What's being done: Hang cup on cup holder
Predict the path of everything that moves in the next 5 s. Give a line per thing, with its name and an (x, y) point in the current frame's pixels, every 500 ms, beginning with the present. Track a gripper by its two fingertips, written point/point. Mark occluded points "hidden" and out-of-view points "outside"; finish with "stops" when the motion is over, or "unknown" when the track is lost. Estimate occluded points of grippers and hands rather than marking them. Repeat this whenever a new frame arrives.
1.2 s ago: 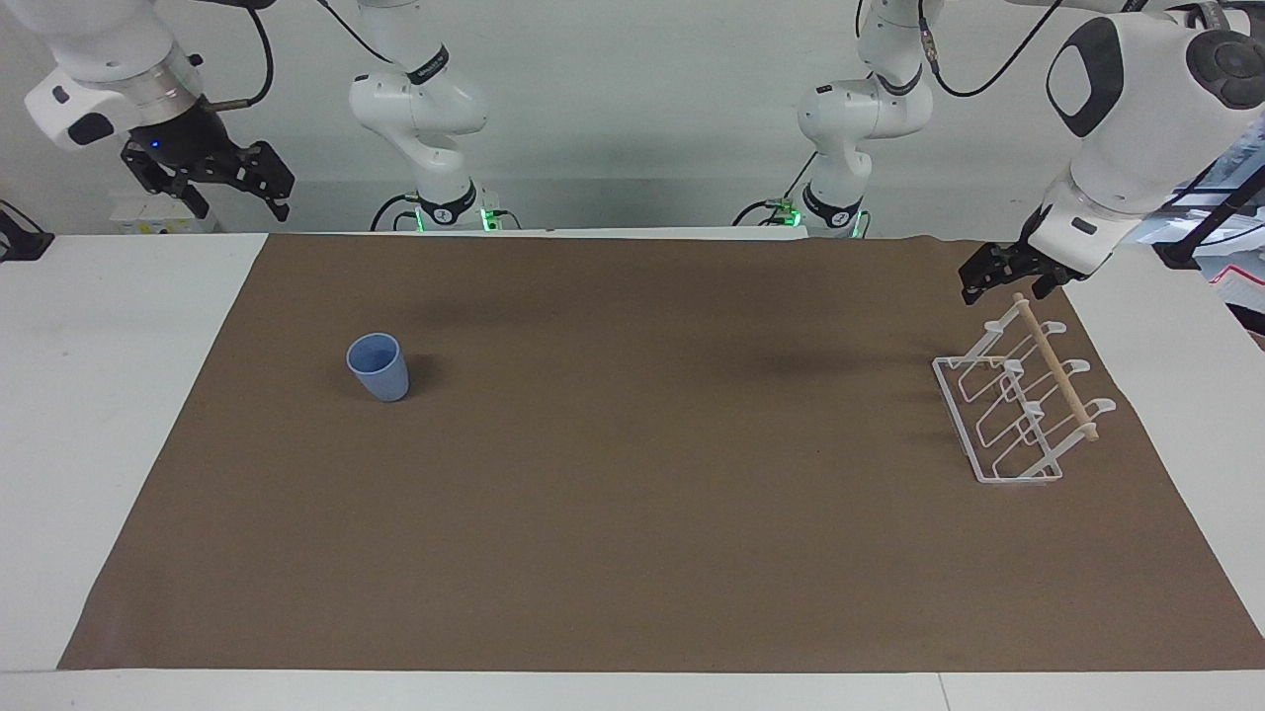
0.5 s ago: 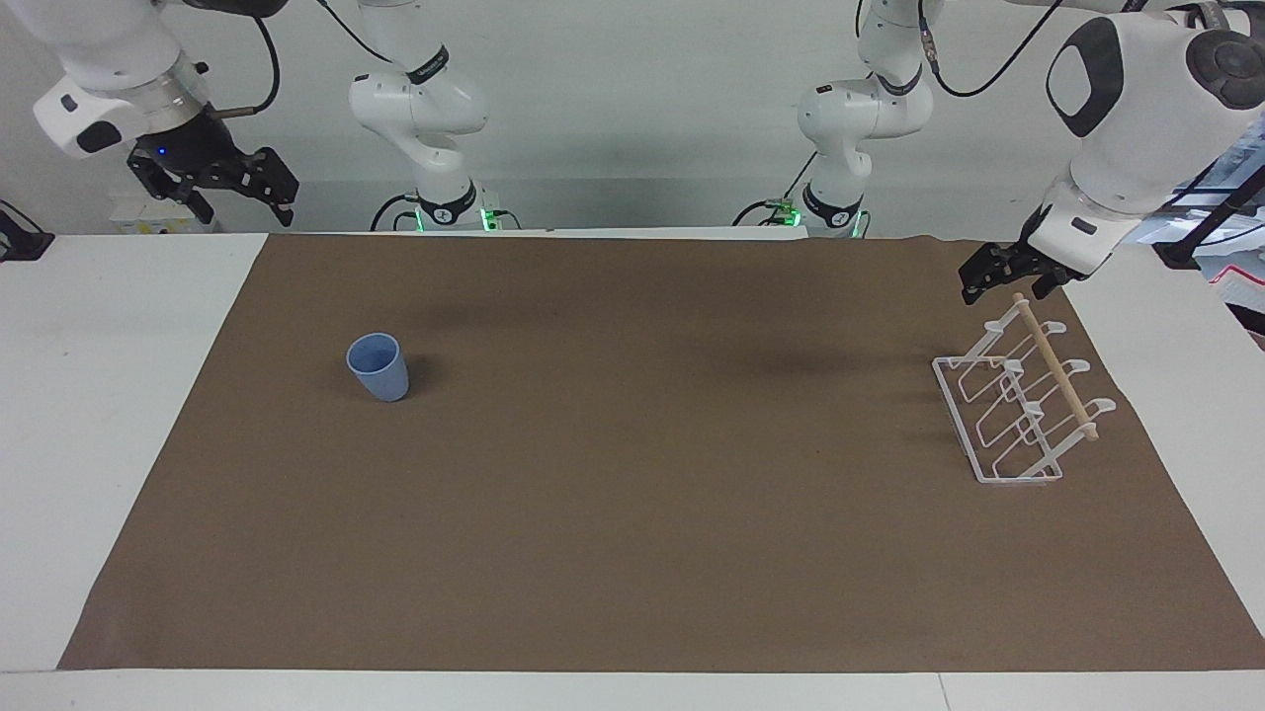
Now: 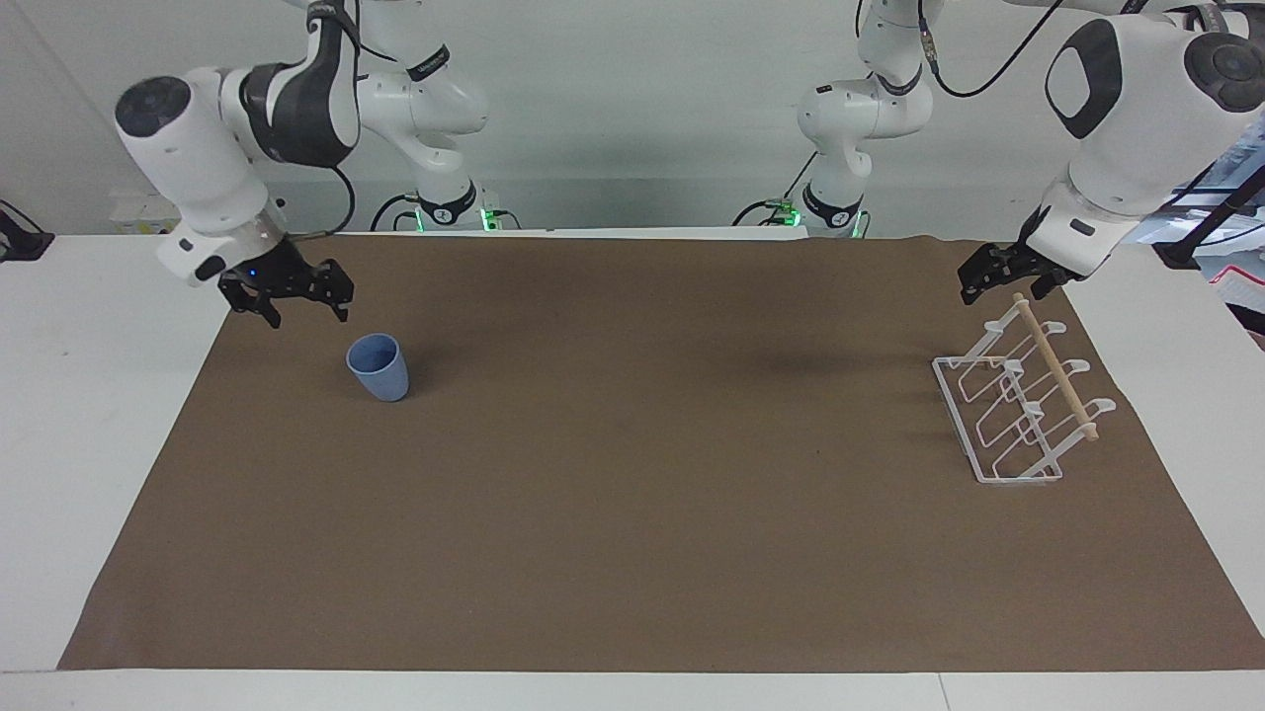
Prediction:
blue plastic cup: (379, 367) (379, 367) (380, 368) (436, 355) (576, 319) (756, 274) (778, 262) (787, 261) (789, 261) (871, 289) (1005, 344)
robot's left gripper: (969, 297)/(1034, 291) (968, 297)/(1033, 291) (954, 292)/(1018, 287) (951, 294)/(1011, 280) (905, 302)/(933, 266) (808, 301)/(806, 248) (783, 290)/(783, 235) (774, 288)/(778, 235) (770, 288)/(774, 245) (861, 314)/(864, 271) (1007, 374)/(1010, 323)
robot's right gripper: (281, 324)/(343, 318) (321, 375)/(372, 365) (342, 376)/(360, 372) (382, 365)/(384, 364) (554, 330)/(555, 328) (735, 278)/(737, 277) (755, 268)/(756, 268) (762, 264)/(763, 263) (759, 266)/(766, 263) (648, 319)/(688, 296) (440, 369)/(495, 360)

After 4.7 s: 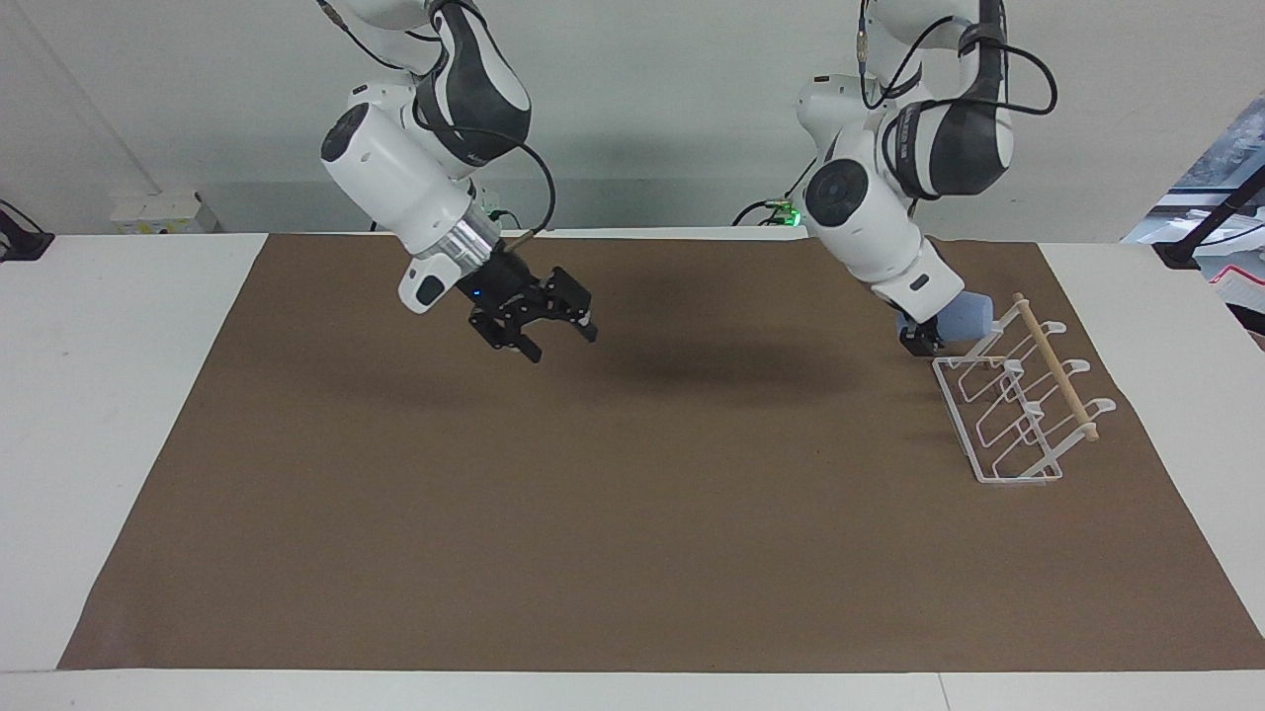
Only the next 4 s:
blue plastic cup: (947, 318) (1058, 368) (1079, 388) (1055, 400) (1027, 419) (1012, 429) stops
robot's left gripper: (936, 342)/(940, 295) (1066, 403)/(1061, 348) (1093, 419)/(1078, 367) (1070, 422)/(1054, 374) (1062, 438)/(1042, 381) (1046, 402)/(1041, 339) (992, 384)/(1021, 331) (950, 332)/(1006, 308) (963, 268)/(1028, 261)
robot's right gripper: (545, 356)/(596, 337) (333, 329)/(393, 326) (245, 211)/(317, 218) (227, 211)/(299, 218) (230, 208)/(302, 214) stops

